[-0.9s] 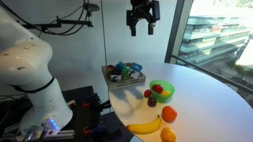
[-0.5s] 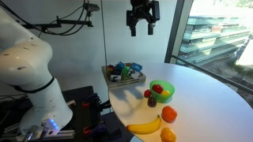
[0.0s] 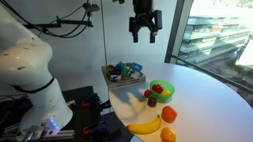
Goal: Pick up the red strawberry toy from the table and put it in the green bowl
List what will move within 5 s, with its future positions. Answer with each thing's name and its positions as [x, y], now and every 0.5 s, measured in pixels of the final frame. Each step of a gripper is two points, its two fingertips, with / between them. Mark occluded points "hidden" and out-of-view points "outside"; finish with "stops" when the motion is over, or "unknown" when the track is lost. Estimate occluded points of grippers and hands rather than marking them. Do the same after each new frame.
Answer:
gripper: [151, 43]/[136, 43] [152, 59]/[139, 55] [152, 68]/[141, 61] [152, 70]/[141, 63] [150, 73]/[139, 66] [146, 82]/[137, 74] [143, 87]/[136, 79] [143, 92]/[138, 84] [146, 95]/[141, 86] [149, 95]/[143, 87] [150, 95]/[145, 87]

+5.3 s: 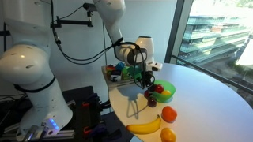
red strawberry toy: [147, 93] [147, 91] [147, 89] [149, 82] [155, 80] [161, 83] [161, 92] stops
gripper: [150, 96]/[144, 88] [149, 96]/[145, 92] [149, 92]/[145, 89] [151, 85]/[147, 81] [156, 82]/[153, 78] [163, 85]/[160, 81] [168, 88]/[162, 81] [163, 90]/[157, 82] [157, 89]/[149, 82] [149, 88]/[141, 79] [146, 84]/[138, 75]

